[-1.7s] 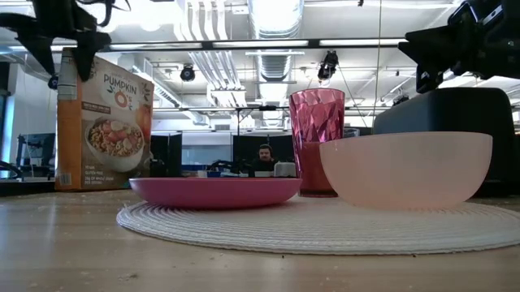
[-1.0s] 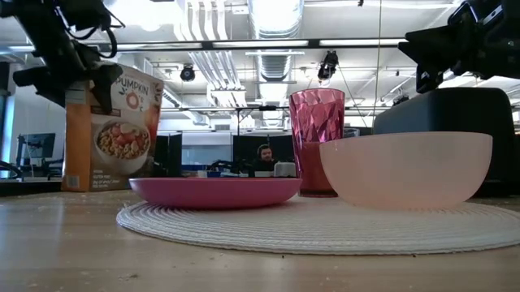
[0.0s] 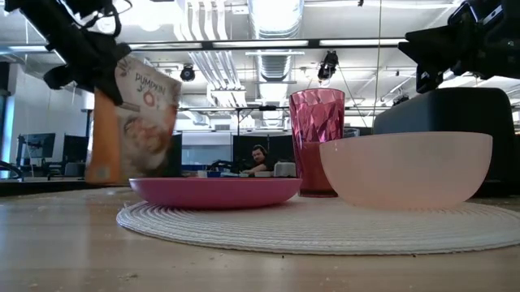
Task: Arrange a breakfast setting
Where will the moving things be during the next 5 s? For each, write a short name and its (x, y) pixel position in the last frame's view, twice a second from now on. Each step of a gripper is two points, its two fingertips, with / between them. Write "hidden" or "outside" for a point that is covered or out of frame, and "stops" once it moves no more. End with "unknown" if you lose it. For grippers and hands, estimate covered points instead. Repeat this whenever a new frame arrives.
Pumpkin O's cereal bag: (133, 121) (156, 121) (179, 121) (198, 121) (198, 121) (199, 121) (200, 121) (205, 121) stops
robot's left gripper: (120, 104)/(121, 104) (155, 90)/(155, 90) (173, 102)/(173, 102) (174, 94)/(175, 92) (167, 99)/(171, 91) (159, 87)/(163, 78) (170, 103)/(175, 100) (151, 109)/(157, 102) (150, 110)/(163, 103) (154, 120)/(166, 115) (167, 120)/(184, 116)

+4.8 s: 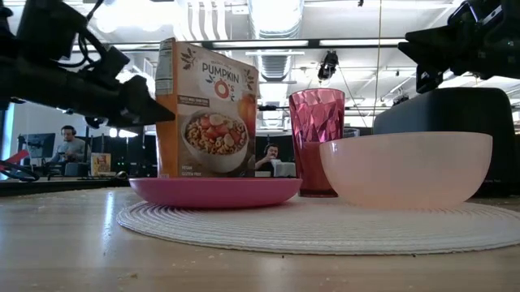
Pumpkin O's cereal bag: (206, 121) (206, 122) (205, 123) (207, 115) (212, 92) (217, 69) (209, 50) (198, 31) (199, 12) (219, 2) (217, 5)
robot's left gripper: (159, 120)/(173, 117) (174, 126)/(194, 124) (181, 140)/(195, 137) (195, 133)/(196, 133) (194, 97)/(194, 97) (196, 74)/(196, 74) (197, 60)/(197, 60) (171, 21)/(171, 21) outside outside outside

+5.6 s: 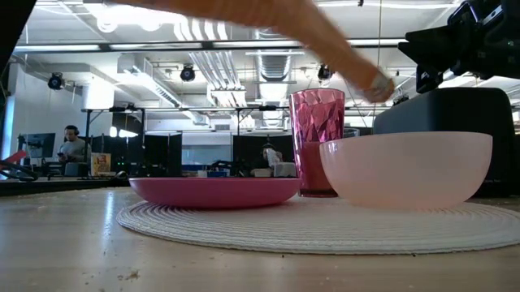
Pumpkin O's cereal bag: (236, 0) (305, 0) (333, 0) (362, 0) (365, 0) (364, 0) (363, 0) (364, 0) (364, 0) (360, 0) (364, 0)

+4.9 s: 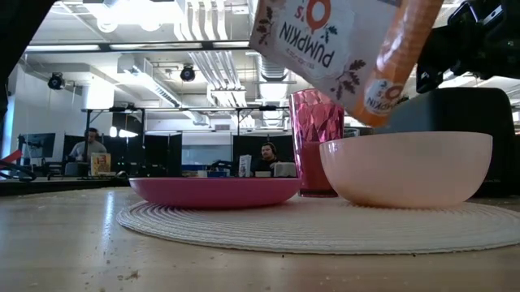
Pumpkin O's cereal bag: (362, 0) (374, 0) (353, 0) (305, 14) (240, 28) (209, 6) (162, 34) (130, 79) (111, 109) (102, 119) (102, 121)
robot's left gripper: outside outside outside outside outside outside outside (114, 77)/(115, 77) (100, 112)/(101, 112) (93, 130)/(94, 130) (93, 137)/(96, 137)

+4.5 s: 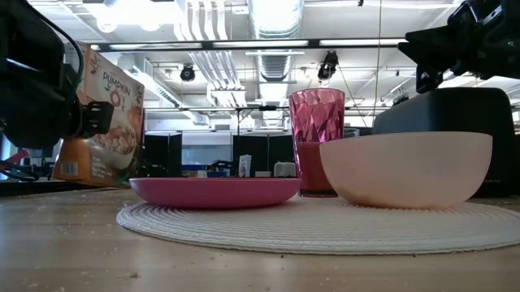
Pumpkin O's cereal bag: (102, 119) (102, 121) (103, 123) (104, 124) (108, 125) (113, 125) (118, 124) (126, 124) stops
robot's left gripper: (93, 130)/(94, 130) (93, 137)/(96, 137) (99, 139)/(107, 140) (94, 128)/(113, 131) (94, 103)/(115, 108) (105, 78)/(125, 80) (115, 40)/(133, 42) (118, 39)/(136, 42) (139, 32)/(154, 33) (170, 64)/(186, 66) (150, 119)/(169, 120)

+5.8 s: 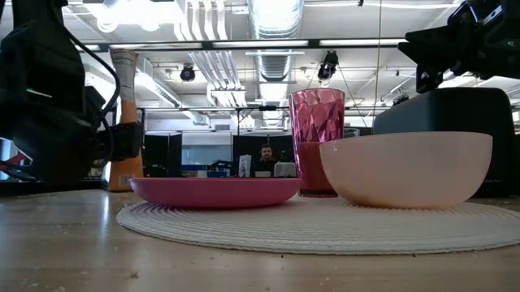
Pumpkin O's cereal bag: (123, 123) (123, 123) (123, 123) (119, 124) (115, 124) stops
robot's left gripper: (114, 152)/(133, 152) (80, 153)/(103, 157) (117, 141)/(140, 141) (146, 134)/(166, 136) (107, 159)/(128, 161) (95, 177)/(119, 177) (148, 130)/(167, 130) (163, 105)/(180, 104) (182, 84)/(195, 88) (184, 78)/(196, 82) (171, 67)/(184, 69)
robot's right gripper: (401, 49)/(396, 56) (401, 50)/(396, 56) (401, 49)/(396, 56) (401, 50)/(396, 56) (401, 50)/(396, 56) (401, 49)/(396, 56) (401, 49)/(396, 56) (401, 49)/(396, 56) (401, 49)/(396, 56) (401, 45)/(396, 51) (399, 29)/(395, 37)

